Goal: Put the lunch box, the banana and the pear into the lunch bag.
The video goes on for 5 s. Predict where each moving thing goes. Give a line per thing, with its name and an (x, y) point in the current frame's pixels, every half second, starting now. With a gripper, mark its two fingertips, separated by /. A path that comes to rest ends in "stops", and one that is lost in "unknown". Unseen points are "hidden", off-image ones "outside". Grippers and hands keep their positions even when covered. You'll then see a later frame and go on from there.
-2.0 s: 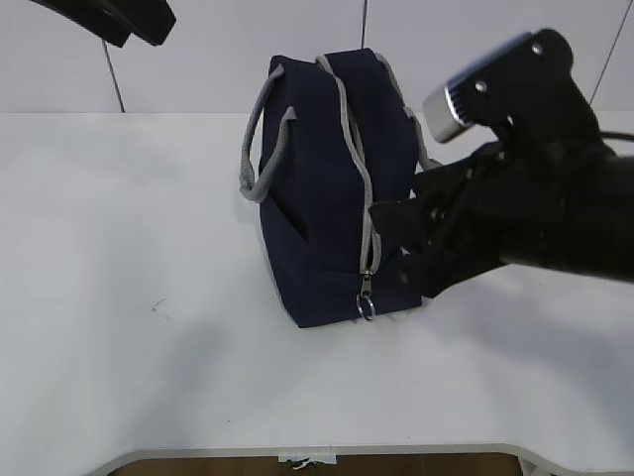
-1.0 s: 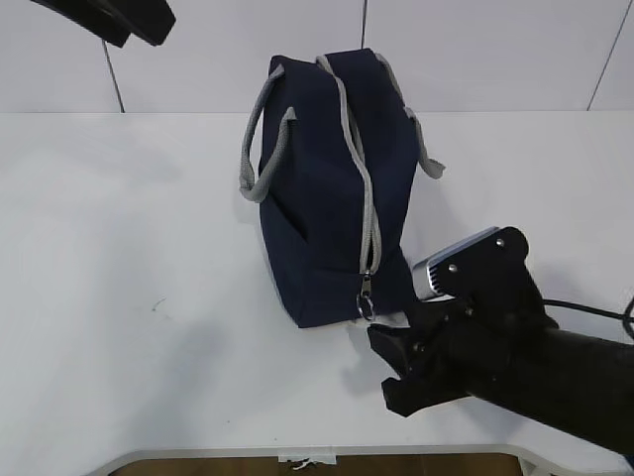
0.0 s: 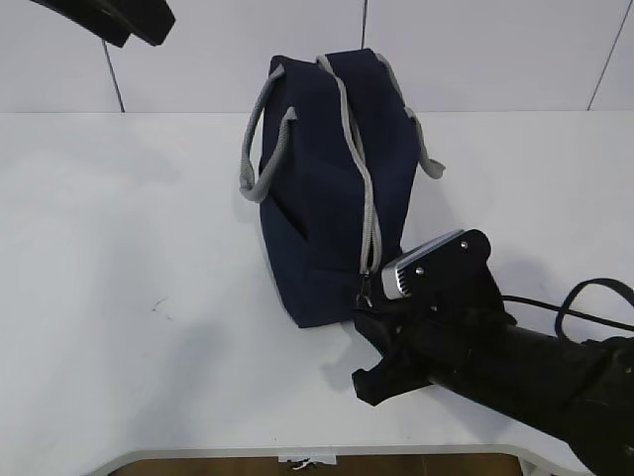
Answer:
navy lunch bag with grey handles: (337, 188) (337, 188) (336, 188) (329, 184) (313, 175) (299, 167) (298, 167) (299, 167) (283, 180) (255, 193) (239, 204)
robot's left gripper: (168, 42)/(201, 39) (168, 42)/(201, 39) (169, 42)/(200, 39) (169, 42)/(200, 39) (161, 51)/(192, 50) (154, 162)/(184, 165) (215, 143)/(248, 147) (251, 143)/(276, 146) (236, 172)/(236, 172) (181, 169)/(181, 169) (156, 178)/(156, 179)
robot's right gripper: (364, 321)/(373, 316) (376, 312)/(376, 312) (395, 278)/(395, 278) (367, 178)/(367, 178) (313, 92)/(313, 92) (291, 66)/(291, 66) (289, 66)/(289, 66) (289, 65)/(289, 65) (289, 64)/(289, 64) (333, 31)/(333, 31) (376, 57)/(376, 57)

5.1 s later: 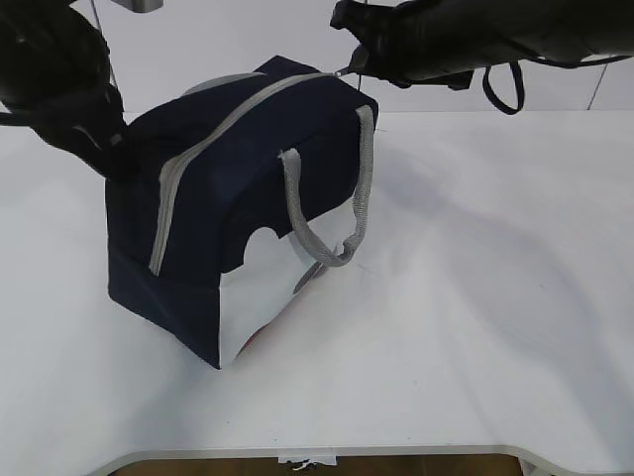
navy lunch bag with grey handles: (237, 206) (229, 212) (218, 219) (212, 224) (220, 232) (217, 228) (216, 226) (215, 226) (213, 225) (214, 223) (217, 221)
robot's left gripper: (153, 179)/(154, 179) (158, 178)/(168, 186) (190, 95)/(229, 108) (260, 100)/(298, 108) (281, 151)/(293, 153) (270, 121)/(270, 121) (266, 66)/(279, 69) (263, 85)/(301, 89) (277, 98)/(291, 99) (281, 104)/(282, 104) (275, 84)/(277, 84)
robot's right gripper: (375, 67)/(375, 67) (349, 49)/(349, 49) (341, 70)/(341, 70) (336, 69)/(336, 69) (336, 66)/(336, 66) (337, 64)/(337, 64) (337, 60)/(337, 60) (335, 56)/(335, 56) (334, 57)/(334, 57) (337, 58)/(337, 58) (351, 83)/(351, 83)

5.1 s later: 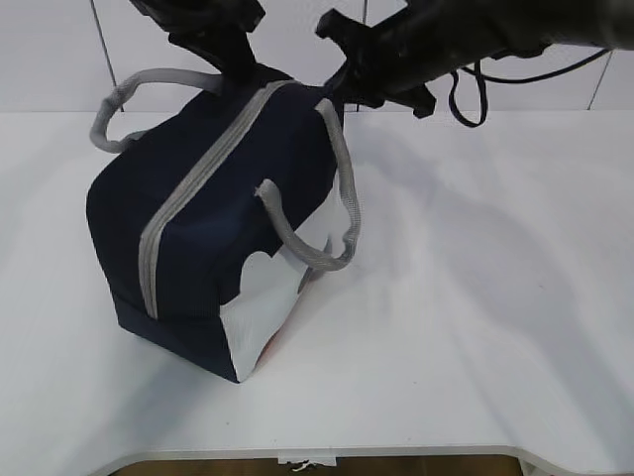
robot's left gripper: (274, 84)/(276, 84) (267, 76)/(268, 76) (273, 82)/(274, 82) (276, 80)/(281, 81) (262, 69)/(290, 74) (216, 40)/(247, 46) (153, 35)/(182, 38) outside outside stops
robot's right gripper: (351, 96)/(351, 96) (349, 127)/(349, 127) (344, 101)/(363, 112) (363, 85)/(401, 88) (420, 78)/(462, 70) (446, 102)/(489, 92) (511, 80)/(564, 73) outside outside stops

